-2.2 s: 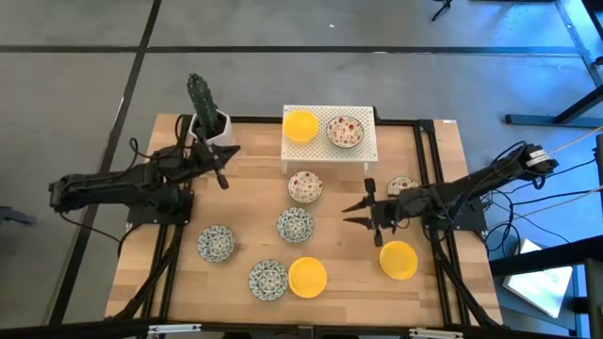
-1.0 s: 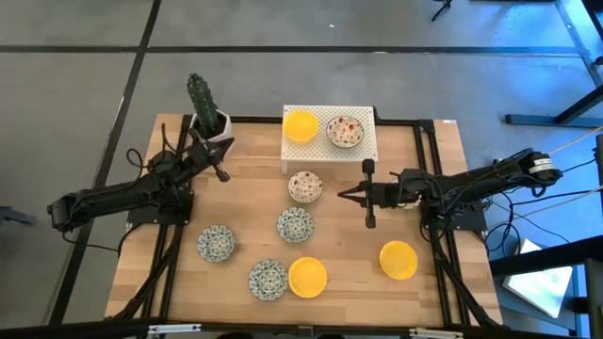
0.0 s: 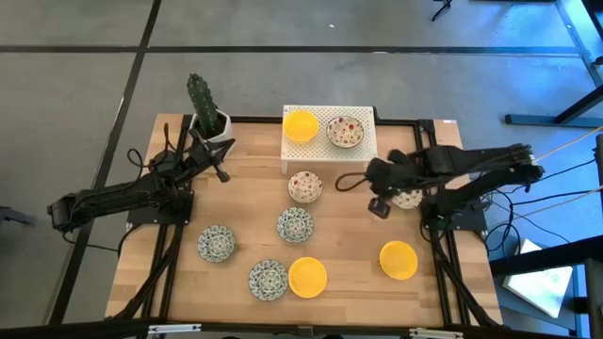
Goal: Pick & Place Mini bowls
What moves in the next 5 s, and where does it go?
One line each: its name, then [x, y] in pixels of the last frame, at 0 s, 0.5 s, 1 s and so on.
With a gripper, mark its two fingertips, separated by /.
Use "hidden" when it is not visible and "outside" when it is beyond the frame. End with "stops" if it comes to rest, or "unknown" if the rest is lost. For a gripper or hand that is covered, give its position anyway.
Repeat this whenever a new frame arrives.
white bowl with red floral pattern: [404, 192] hidden hidden hidden [404, 192] [404, 191] [402, 185] [395, 153] [374, 121] [345, 122] [344, 125]
robot's right gripper: [369, 188]/[369, 188] [382, 208]/[387, 200] [385, 212]/[398, 200] [389, 212]/[404, 203] [388, 215]/[400, 204] [391, 210]/[397, 203] [392, 200]/[392, 200] [382, 173]/[383, 173] [369, 129]/[369, 128] [333, 134]/[333, 133] [331, 139]/[331, 138]

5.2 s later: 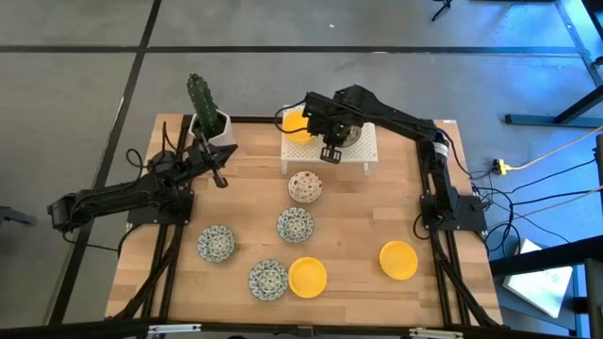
robot's right gripper: [330, 140]/[330, 140] [333, 136]/[333, 135] [334, 140]/[334, 139] [348, 143]/[348, 142] [346, 141]/[346, 140] [345, 142]/[345, 141] [343, 143]/[343, 142] [343, 144]/[343, 142] [344, 144]/[346, 133] [338, 141]/[341, 129] [337, 139]/[338, 132]

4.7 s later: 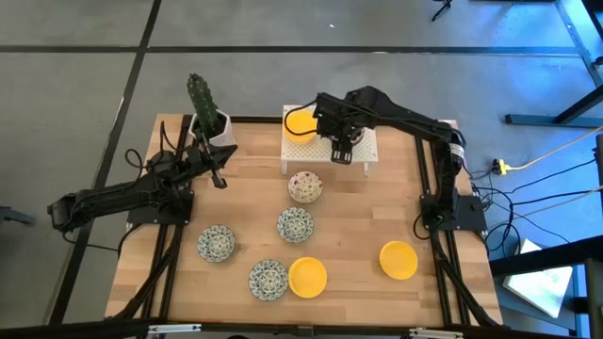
robot's right gripper: [338, 145]/[340, 134] [338, 133]/[338, 132] [342, 140]/[342, 139] [341, 135]/[341, 135] [352, 134]/[352, 134] [349, 134]/[349, 133] [347, 127]/[347, 127] [340, 115]/[341, 115] [348, 156]/[348, 156] [314, 194]/[313, 188] [317, 211]/[311, 199]

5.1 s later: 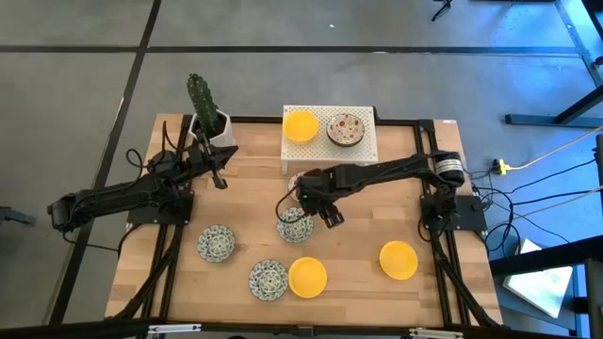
white bowl with red floral pattern: [304, 186] [304, 186] [308, 186] [301, 191] [306, 147] [341, 118] hidden hidden hidden [347, 125] hidden
robot's right gripper: [317, 210]/[312, 197] [317, 204]/[313, 195] [316, 198]/[315, 197] [308, 206]/[307, 206] [315, 164]/[315, 164] [336, 132]/[336, 131] [346, 139]/[346, 139] [349, 143]/[350, 140] [350, 143]/[350, 136] [347, 136]/[348, 128] [343, 136]/[344, 127]

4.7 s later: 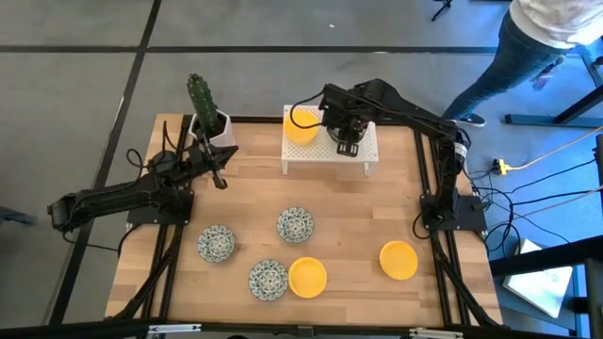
robot's left gripper: [238, 147]/[238, 147] [238, 147]/[238, 147] [238, 147]/[238, 147] [239, 147]/[239, 148] [239, 147]/[239, 148] [239, 147]/[239, 148] [240, 148]/[240, 148] [240, 148]/[240, 148] [241, 147]/[241, 147] [273, 200]/[273, 200] [305, 259]/[305, 259]
robot's right gripper: [344, 133]/[346, 125] [343, 134]/[345, 125] [333, 156]/[333, 155] [359, 153]/[359, 153] [349, 182]/[349, 182] [353, 181]/[353, 180] [350, 185]/[350, 184] [368, 185]/[368, 184] [379, 182]/[379, 181] [379, 179]/[379, 178] [380, 186]/[380, 186]

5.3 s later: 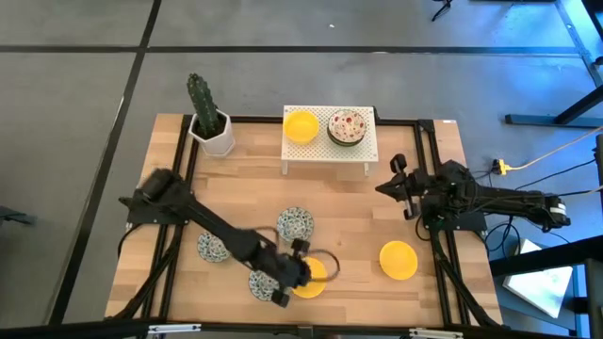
yellow bowl: [307, 277] [307, 277] [307, 277] [307, 277] [311, 278] [318, 265] [292, 190] [275, 116] [300, 96] [301, 114] [301, 120]
robot's left gripper: [311, 279]/[311, 281] [322, 287]/[318, 301] [304, 290]/[300, 304] [304, 284]/[299, 297] [302, 294]/[302, 295] [315, 289]/[314, 289] [281, 207]/[280, 208] [278, 141]/[278, 141] [304, 116]/[304, 116] [301, 131]/[301, 131] [298, 135]/[298, 135]

